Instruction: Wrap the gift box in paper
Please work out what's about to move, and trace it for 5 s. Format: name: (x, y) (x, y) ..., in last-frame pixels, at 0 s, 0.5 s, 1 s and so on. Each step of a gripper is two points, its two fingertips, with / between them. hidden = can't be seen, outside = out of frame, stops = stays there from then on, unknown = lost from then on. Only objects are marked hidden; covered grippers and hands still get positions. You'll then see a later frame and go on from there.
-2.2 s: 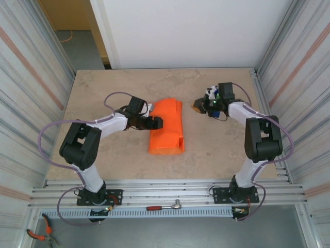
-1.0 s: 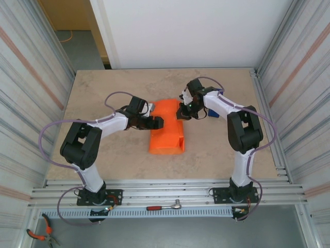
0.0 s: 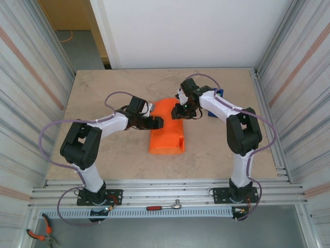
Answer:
robot's left gripper: (152, 126)/(162, 125) (152, 126)/(162, 125) (152, 126)/(163, 125) (152, 126)/(163, 125) (146, 114)/(156, 111) (149, 116)/(159, 112) (142, 111)/(152, 106) (139, 129)/(152, 127) (137, 136)/(152, 135) (138, 138)/(152, 136) (138, 134)/(153, 132)
robot's right gripper: (174, 118)/(180, 118) (176, 113)/(179, 113) (180, 120)/(180, 120) (180, 121)/(180, 121) (182, 105)/(189, 109) (176, 111)/(182, 115) (177, 108)/(184, 113) (178, 128)/(190, 131) (172, 138)/(187, 141) (177, 142)/(192, 146) (174, 141)/(185, 148)

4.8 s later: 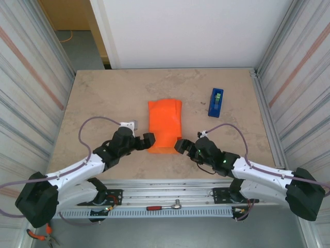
robot's left gripper: (138, 137)/(153, 136) (138, 134)/(153, 132) (140, 140)/(155, 139) (141, 141)/(156, 142) (141, 143)/(157, 144) (142, 140)/(158, 142) (140, 141)/(157, 143) (141, 139)/(158, 141) (143, 138)/(158, 139) (147, 141)/(156, 142) (148, 142)/(154, 142)
robot's right gripper: (176, 144)/(188, 151) (173, 139)/(185, 147) (169, 140)/(184, 145) (172, 140)/(188, 145) (173, 142)/(188, 146) (173, 139)/(187, 143) (173, 140)/(187, 143) (174, 139)/(186, 142) (175, 140)/(185, 142) stops

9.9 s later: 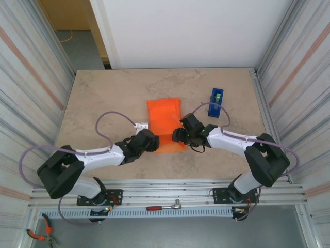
robot's left gripper: (142, 138)/(156, 139) (142, 140)/(155, 141) (147, 142)/(156, 142) (150, 142)/(153, 142) (151, 142)/(154, 142) (151, 143)/(154, 143) (152, 143)/(157, 143) (138, 138)/(153, 137) (142, 141)/(154, 141) stops
robot's right gripper: (175, 137)/(187, 140) (176, 139)/(186, 141) (176, 139)/(184, 141) (176, 139)/(184, 141) (176, 140)/(184, 141) (176, 140)/(184, 141) (176, 140)/(184, 141) (176, 139)/(184, 141) (176, 139)/(184, 141) (178, 141)/(186, 143) (180, 144)/(182, 145)

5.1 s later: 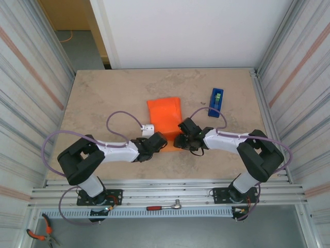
robot's left gripper: (144, 140)/(156, 140) (144, 140)/(157, 140) (149, 122)/(163, 127) (158, 120)/(167, 132) (158, 124)/(165, 136) (159, 123)/(165, 135) (158, 120)/(166, 132) (134, 96)/(149, 96) (145, 110)/(157, 105) (150, 109)/(159, 105) (150, 108)/(161, 104)
robot's right gripper: (177, 143)/(185, 145) (177, 138)/(188, 140) (177, 138)/(188, 140) (177, 138)/(188, 140) (179, 137)/(189, 140) (184, 141)/(194, 144) (181, 141)/(192, 144) (180, 114)/(194, 120) (173, 103)/(185, 110) stops

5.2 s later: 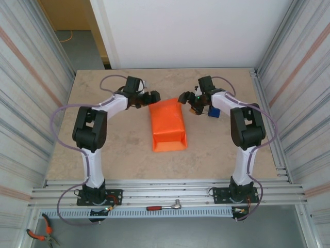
robot's left gripper: (147, 102)/(158, 98) (139, 109)/(153, 110) (151, 123)/(164, 134) (154, 120)/(163, 135) (155, 120)/(164, 135) (155, 121)/(164, 136) (155, 122)/(164, 136) stops
robot's right gripper: (179, 102)/(189, 109) (182, 119)/(195, 124) (179, 139)/(194, 141) (178, 139)/(193, 142) (182, 143)/(193, 146) (185, 145)/(185, 145) (185, 143)/(192, 145) (184, 144)/(190, 146) (183, 143)/(183, 144) (177, 142)/(178, 142) (171, 141)/(175, 142)

